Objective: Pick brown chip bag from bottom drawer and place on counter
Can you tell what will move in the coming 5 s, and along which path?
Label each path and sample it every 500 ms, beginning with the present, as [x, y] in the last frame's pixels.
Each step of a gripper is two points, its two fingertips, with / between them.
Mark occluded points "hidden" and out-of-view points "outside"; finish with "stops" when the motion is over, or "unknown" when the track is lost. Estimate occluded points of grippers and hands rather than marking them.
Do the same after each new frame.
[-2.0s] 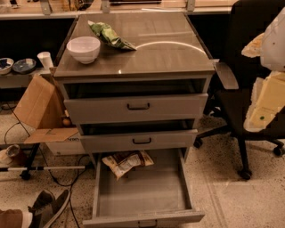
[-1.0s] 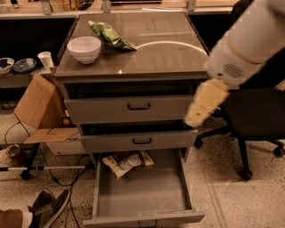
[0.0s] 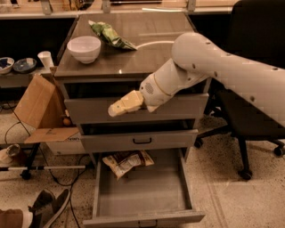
robot gripper with yellow fingers: [111, 112]/[151, 111] [105, 110]/[147, 120] [99, 113]/[143, 127] [92, 118]/[139, 132] [84, 129]/[131, 142] [82, 138]/[121, 155] [86, 142]/[118, 163] [93, 153]/[120, 174] [95, 157]/[120, 178] [98, 156]/[122, 178] [109, 152]/[128, 176]

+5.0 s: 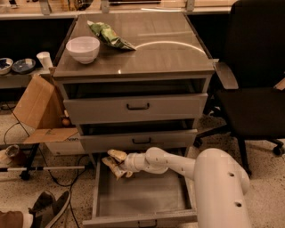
robot gripper with yellow fingers: [109, 152]/[128, 176] [116, 152]/[132, 177] [118, 154]/[130, 176] [119, 156]/[129, 175] [120, 153]/[133, 177] [121, 154]/[134, 177] [121, 155]/[133, 176] [119, 154]/[131, 175] [118, 155]/[128, 172] [121, 159]/[125, 168] [124, 161]/[126, 167]

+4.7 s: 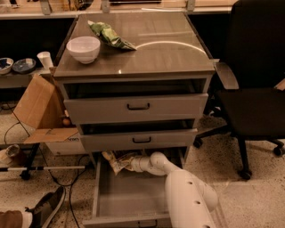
brown chip bag: [126, 159] [128, 160] [132, 162] [134, 165] [139, 168] [145, 171] [149, 173] [152, 174] hidden [166, 142] [175, 133]
robot gripper with yellow fingers: [122, 160]/[125, 166] [125, 162]/[127, 167] [130, 163]/[133, 168] [133, 165]/[135, 170] [136, 166]/[139, 171] [141, 167]/[143, 172] [146, 166]/[149, 171] [151, 164]/[154, 169] [155, 158]/[158, 163] [161, 142]/[164, 147] [172, 126]/[175, 131]

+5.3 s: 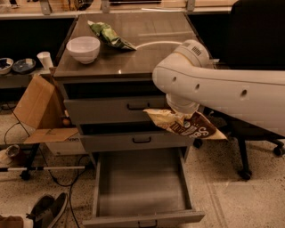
brown chip bag: [185, 123] [188, 120] [191, 117] [212, 80] [219, 43] [192, 12] [171, 1] [157, 8] [146, 15] [136, 22] [131, 25]
robot gripper with yellow fingers: [180, 117]/[183, 121] [184, 113]/[187, 118] [188, 110]/[191, 114] [207, 67]/[211, 72] [214, 21]/[219, 27] outside outside outside outside outside [125, 6]/[129, 7]

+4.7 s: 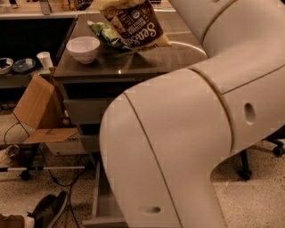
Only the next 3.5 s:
brown chip bag: [134, 24] [130, 26] [129, 30] [131, 35] [139, 39] [145, 41] [149, 42] [151, 42]
green chip bag: [110, 36] [107, 34] [104, 33] [103, 32] [104, 32] stops
robot gripper with yellow fingers: [126, 1]/[130, 2] [125, 8]/[129, 10] [126, 19]/[130, 20] [131, 31]/[136, 32] [141, 39]/[146, 40] [149, 44]/[153, 45] [154, 45]/[161, 46] [158, 45]/[167, 46]

